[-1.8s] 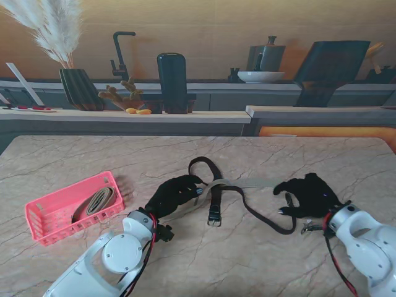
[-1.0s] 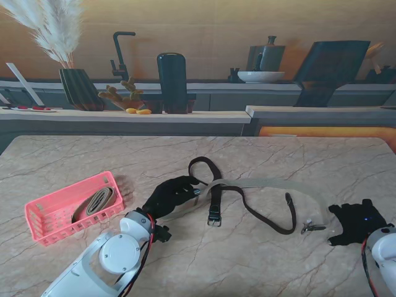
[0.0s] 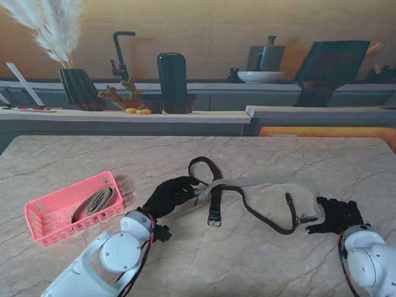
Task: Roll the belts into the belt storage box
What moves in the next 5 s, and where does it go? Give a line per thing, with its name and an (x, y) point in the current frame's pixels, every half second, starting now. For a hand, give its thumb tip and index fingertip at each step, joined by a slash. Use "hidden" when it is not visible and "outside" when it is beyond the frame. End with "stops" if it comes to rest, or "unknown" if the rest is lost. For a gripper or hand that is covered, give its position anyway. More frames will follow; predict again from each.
grey woven belt: (251, 190) (249, 189) (248, 187) (247, 187) (247, 187) (238, 188) (227, 189) (214, 191) (211, 193) stops
left hand: (199, 192)/(200, 183) (198, 192)/(199, 183) (197, 192)/(198, 183) (197, 192)/(197, 183) (197, 191)/(197, 183) (201, 192)/(202, 183) (207, 193)/(209, 182) (219, 196)/(221, 181) (221, 200)/(224, 189) (220, 206)/(221, 194) (220, 203)/(220, 191)
right hand: (307, 230)/(317, 199) (308, 224)/(311, 198) (310, 218)/(304, 198) (309, 216)/(308, 206) (307, 210)/(311, 201) (281, 203)/(287, 194) (250, 196)/(257, 186) (230, 201)/(234, 190) (224, 204)/(228, 192) (223, 206)/(227, 193) (224, 197)/(226, 183)

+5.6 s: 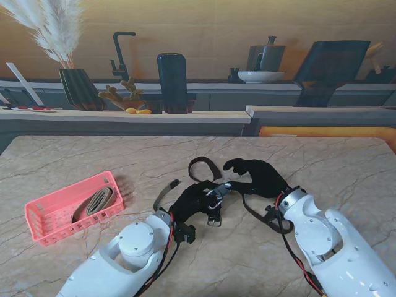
grey woven belt: (207, 192) (208, 192) (208, 192) (208, 192) (208, 190) (208, 186) (208, 183) (208, 182) stops
left hand: (220, 197)/(219, 186) (223, 195)/(220, 184) (225, 193)/(222, 182) (225, 193)/(223, 182) (221, 195)/(221, 178) (214, 190)/(214, 160) (216, 187)/(221, 149) (224, 182)/(224, 156) (229, 180)/(224, 163) (228, 182)/(220, 166) (227, 187)/(220, 172)
right hand: (226, 185)/(224, 168) (226, 189)/(230, 172) (226, 191)/(235, 176) (227, 189)/(233, 174) (227, 182)/(231, 169) (222, 171)/(227, 158) (218, 166)/(223, 153) (221, 162)/(226, 149) (224, 157)/(230, 144) (226, 153)/(232, 140) (228, 150)/(235, 137)

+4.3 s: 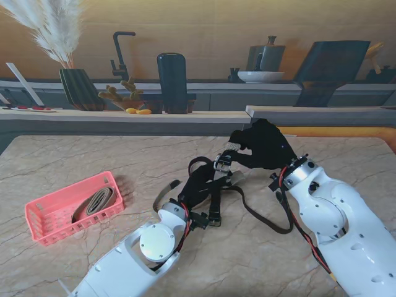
grey woven belt: (209, 179) (210, 179) (210, 179) (209, 181) (208, 183) (206, 187) (205, 188) (203, 188) (202, 189) (201, 188) (208, 193)
left hand: (228, 181)/(220, 164) (227, 185)/(220, 169) (226, 188)/(220, 173) (224, 189)/(218, 175) (223, 188)/(215, 177) (221, 186)/(210, 178) (218, 181)/(206, 177) (212, 177)/(202, 177) (209, 176)/(199, 179) (216, 185)/(200, 180) (221, 191)/(205, 180)
right hand: (225, 154)/(231, 141) (228, 151)/(234, 138) (229, 149)/(235, 135) (227, 151)/(232, 137) (222, 155)/(226, 141) (213, 165)/(218, 151) (210, 171)/(215, 158) (213, 178)/(212, 164) (215, 188)/(208, 169) (215, 195)/(206, 173) (218, 195)/(209, 172)

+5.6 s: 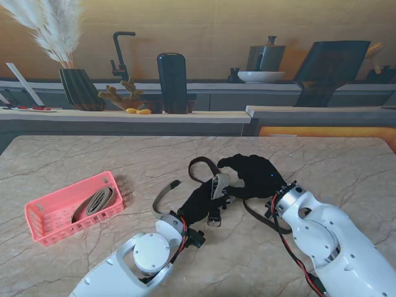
grey woven belt: (208, 193) (209, 196) (205, 196) (206, 197) (206, 198) (206, 197) (209, 193) (210, 186) (211, 183) (211, 183) (209, 186)
left hand: (228, 197)/(216, 179) (228, 202)/(218, 181) (226, 202)/(214, 182) (230, 204)/(217, 183) (231, 205)/(217, 184) (230, 204)/(216, 183) (231, 196)/(218, 176) (230, 192)/(220, 174) (230, 190)/(221, 173) (229, 189)/(219, 174) (226, 187)/(215, 175)
right hand: (225, 190)/(218, 165) (219, 194)/(215, 178) (213, 194)/(211, 179) (219, 197)/(214, 176) (217, 197)/(213, 181) (216, 195)/(213, 180) (222, 183)/(218, 171) (230, 165)/(225, 153) (235, 150)/(230, 139) (233, 151)/(228, 140) (227, 159)/(223, 148)

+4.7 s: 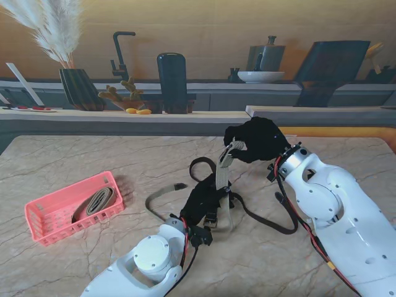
grey woven belt: (210, 184) (209, 188) (207, 191) (205, 194) (201, 191) (203, 191) (209, 194) (210, 195) (211, 190) (213, 185) (215, 180)
left hand: (228, 189)/(217, 174) (225, 186)/(214, 175) (223, 183)/(211, 176) (219, 182)/(207, 177) (216, 187)/(202, 177) (221, 193)/(207, 174) (230, 197)/(216, 174) (230, 198)/(218, 175) (229, 195)/(217, 175) stops
right hand: (231, 153)/(226, 142) (225, 164)/(220, 153) (219, 175)/(213, 163) (217, 184)/(210, 171) (215, 195)/(206, 180) (220, 193)/(209, 171) (227, 189)/(219, 162) (226, 189)/(221, 169) (226, 181)/(224, 162) (228, 170)/(227, 152) (229, 165)/(229, 146)

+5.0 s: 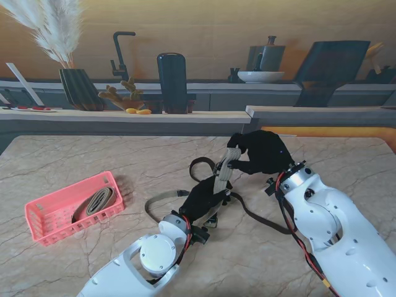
grey woven belt: (215, 180) (222, 167) (217, 176) (212, 184) (209, 188) (206, 190) (210, 189) (218, 190) (222, 193) (223, 186) (224, 181)
left hand: (228, 192)/(218, 176) (226, 192)/(217, 176) (223, 188)/(212, 177) (220, 184)/(207, 177) (216, 183)/(203, 180) (213, 186)/(199, 181) (220, 192)/(201, 178) (228, 197)/(212, 176) (230, 204)/(217, 180) (229, 198)/(216, 176) (227, 197)/(215, 176)
right hand: (229, 165)/(229, 146) (231, 148)/(231, 130) (225, 162)/(224, 145) (219, 175)/(216, 159) (216, 186)/(210, 168) (215, 197)/(206, 177) (220, 199)/(210, 178) (227, 192)/(217, 165) (225, 195)/(217, 174) (226, 185)/(221, 170) (225, 177)/(221, 163)

